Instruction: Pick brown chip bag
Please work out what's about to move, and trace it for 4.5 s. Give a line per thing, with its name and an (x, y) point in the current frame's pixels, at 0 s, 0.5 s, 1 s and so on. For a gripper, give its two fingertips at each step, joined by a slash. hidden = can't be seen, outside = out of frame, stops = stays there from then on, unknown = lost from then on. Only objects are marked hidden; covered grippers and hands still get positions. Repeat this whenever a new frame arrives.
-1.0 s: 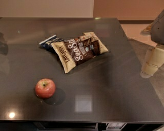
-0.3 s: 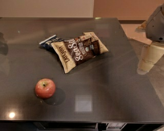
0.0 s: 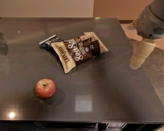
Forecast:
brown chip bag: (79, 50) (79, 50) (79, 50) (79, 50) (79, 50) (79, 51) (79, 52) (80, 52) (82, 49) (81, 44)
robot gripper: (133, 67)/(128, 28) (123, 62)/(116, 26) (116, 58)/(110, 26) (106, 56)/(99, 26) (95, 54)/(89, 27) (87, 52)/(81, 30) (84, 53)/(81, 38) (82, 51)/(81, 44) (84, 47)/(82, 43) (84, 42)/(83, 38)

